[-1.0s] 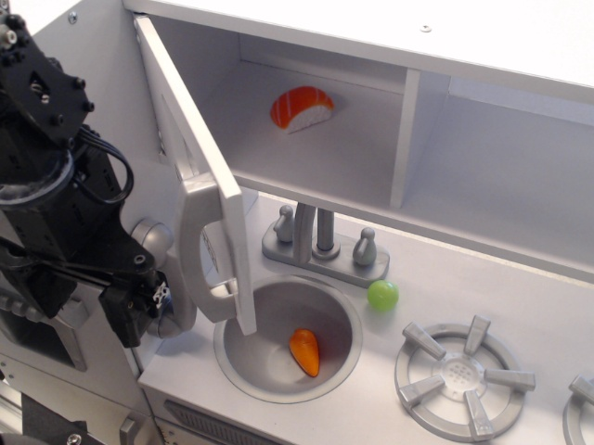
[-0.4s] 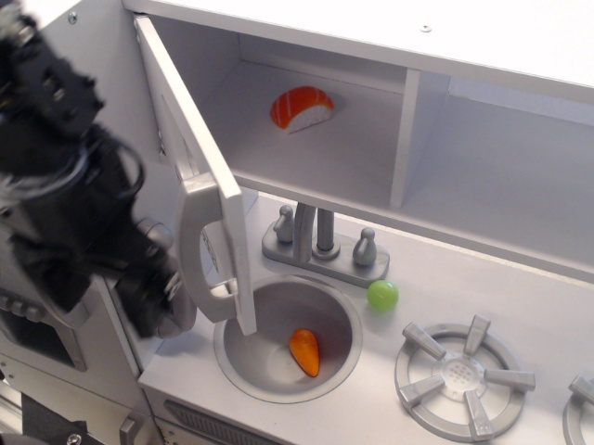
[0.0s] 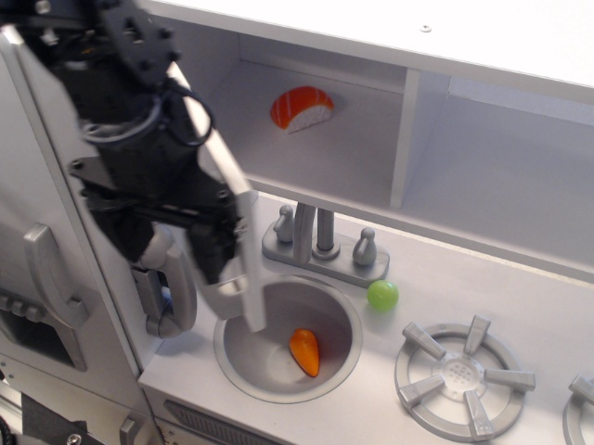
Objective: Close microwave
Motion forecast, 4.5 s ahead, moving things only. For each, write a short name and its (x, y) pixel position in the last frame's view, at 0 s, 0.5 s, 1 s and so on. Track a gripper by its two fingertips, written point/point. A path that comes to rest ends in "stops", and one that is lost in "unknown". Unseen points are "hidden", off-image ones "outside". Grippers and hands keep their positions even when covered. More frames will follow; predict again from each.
toy microwave door: (197, 170) (214, 161) (232, 152) (245, 143) (256, 133) (266, 124) (271, 117) stops
black robot gripper: (133, 261)/(213, 283) (189, 241)/(271, 258) (245, 222)/(330, 233) (282, 202)/(367, 208) (307, 181)/(390, 185) (329, 161)/(410, 162) (339, 144)/(420, 143) (330, 148)/(411, 146) (261, 176)/(345, 181) (122, 243)/(200, 261)

